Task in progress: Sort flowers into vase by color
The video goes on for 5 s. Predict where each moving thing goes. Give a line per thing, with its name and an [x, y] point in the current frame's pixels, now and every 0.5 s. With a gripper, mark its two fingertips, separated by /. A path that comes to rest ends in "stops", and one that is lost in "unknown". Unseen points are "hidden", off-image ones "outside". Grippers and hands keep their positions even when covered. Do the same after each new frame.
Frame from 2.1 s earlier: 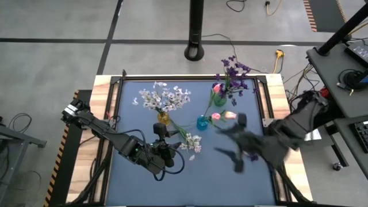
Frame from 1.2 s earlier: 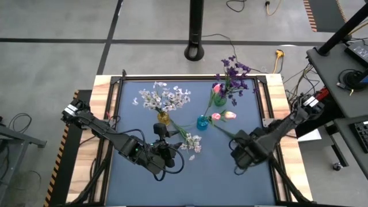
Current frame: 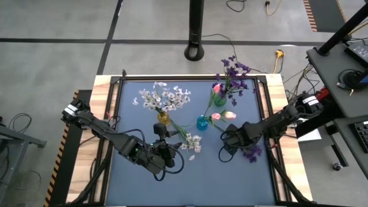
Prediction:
purple flower stem: [244, 146] [241, 151] [244, 162] [245, 170] [238, 171] [237, 171] [237, 170] [233, 170] [227, 170] [212, 159] [209, 152]
robot's left gripper: [180, 131]/[182, 141] [180, 132]/[182, 141] [185, 144]/[185, 154] [192, 152]/[190, 162] [200, 158]/[197, 168] [201, 149]/[199, 157] [199, 153]/[199, 153] [196, 161]/[196, 161] [184, 167]/[184, 167] [166, 165]/[166, 165] [163, 163]/[163, 163]
robot's right gripper: [234, 140]/[236, 138] [232, 143]/[232, 143] [235, 156]/[236, 155] [234, 165]/[234, 165] [224, 167]/[225, 166] [223, 167]/[224, 166] [223, 166]/[223, 165] [224, 162]/[224, 154] [229, 153]/[228, 144] [237, 161]/[236, 151] [232, 163]/[231, 153]

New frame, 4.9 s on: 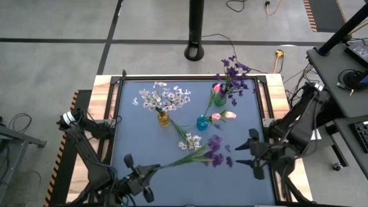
purple flower stem: [204, 155] [229, 141] [233, 149] [237, 157] [240, 163] [238, 158] [237, 154] [255, 114] [263, 85] [247, 81] [239, 77]
robot's left gripper: [160, 166]/[160, 166] [183, 157]/[183, 157] [188, 160]/[188, 160] [191, 164]/[191, 164] [191, 164]/[191, 166] [188, 158]/[191, 168] [186, 151]/[190, 160] [178, 142]/[182, 151] [178, 149]/[179, 157] [187, 156]/[185, 164] [187, 152]/[185, 159]
robot's right gripper: [236, 160]/[235, 150] [216, 167]/[215, 156] [201, 171]/[203, 159] [202, 174]/[203, 162] [203, 167]/[203, 166] [215, 153]/[215, 152] [214, 167]/[214, 167] [237, 118]/[237, 117] [245, 96]/[245, 95] [236, 87]/[236, 87] [228, 85]/[228, 85]

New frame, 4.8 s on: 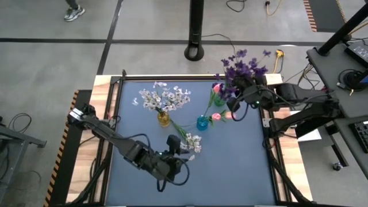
purple flower stem: [241, 76] [236, 77] [232, 80] [232, 81] stops
robot's left gripper: [189, 154]/[188, 160] [182, 149]/[182, 156] [177, 144]/[177, 151] stops
robot's right gripper: [231, 85]/[231, 85] [227, 83]/[227, 83] [225, 86]/[225, 86] [223, 87]/[223, 87] [223, 87]/[223, 87] [224, 89]/[224, 89] [223, 89]/[225, 88] [224, 90]/[228, 85] [226, 87]/[230, 84] [228, 88]/[228, 87] [227, 89]/[229, 87]

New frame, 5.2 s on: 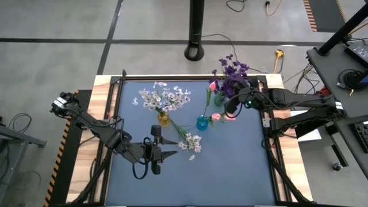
purple flower stem: [231, 83] [231, 83] [231, 83] [231, 83] [230, 87] [230, 90] stops
robot's left gripper: [177, 144]/[177, 151] [177, 144]/[177, 151] [177, 144]/[177, 151] [177, 144]/[177, 151] [177, 144]/[177, 151] [177, 144]/[177, 151] [177, 144]/[177, 151] [180, 146]/[180, 153] [183, 154]/[184, 161] stops
robot's right gripper: [227, 90]/[231, 87] [229, 91]/[235, 85] [230, 87]/[236, 81] [231, 88]/[239, 79] [239, 88]/[248, 81] [241, 86]/[250, 80] [247, 84]/[253, 79] [255, 101]/[261, 95] [261, 113]/[265, 106] [255, 124]/[258, 117] [251, 138]/[248, 130]

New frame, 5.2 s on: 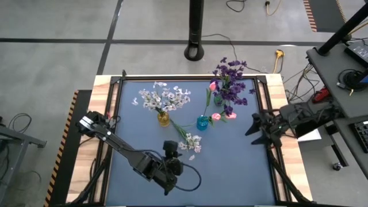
white flower stem: [188, 139] [188, 139] [188, 139] [188, 139] [188, 140] [189, 143] [192, 149] [193, 151] [198, 155] [202, 156] [205, 156]
robot's left gripper: [182, 155]/[182, 161] [183, 142]/[182, 148] [178, 134]/[177, 142] [182, 128]/[182, 136] [183, 129]/[182, 136] [183, 136]/[183, 136] [186, 146]/[186, 146] [187, 150]/[187, 150] [195, 157]/[195, 157] [203, 160]/[203, 160] [206, 158]/[206, 158]
robot's right gripper: [248, 144]/[244, 136] [244, 147]/[239, 138] [241, 146]/[237, 136] [239, 146]/[236, 137] [239, 146]/[236, 136] [240, 147]/[236, 138] [236, 154]/[231, 145] [232, 160]/[228, 150] [221, 167]/[219, 155] [210, 168]/[209, 156] [206, 161]/[206, 155]

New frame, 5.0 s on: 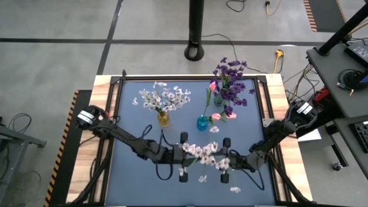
white flower stem: [205, 156] [205, 156] [199, 155] [199, 153] [200, 153] [201, 153] [205, 151] [210, 149] [202, 144] [191, 137] [182, 132]
robot's left gripper: [206, 158]/[206, 158] [206, 154]/[206, 162] [202, 147]/[204, 161] [202, 149]/[203, 155] [203, 150]/[203, 154] [203, 150]/[203, 154] [196, 150]/[197, 163] [204, 145]/[206, 158] [212, 146]/[214, 153] [209, 146]/[210, 147] [184, 127]/[184, 127]
robot's right gripper: [206, 161]/[206, 155] [206, 158]/[206, 158] [206, 157]/[206, 157] [208, 159]/[208, 154] [200, 161]/[201, 151] [196, 155]/[196, 155] [203, 151]/[203, 151] [205, 152]/[205, 151] [205, 152]/[205, 151] [205, 156]/[207, 149] [207, 159]/[209, 148]

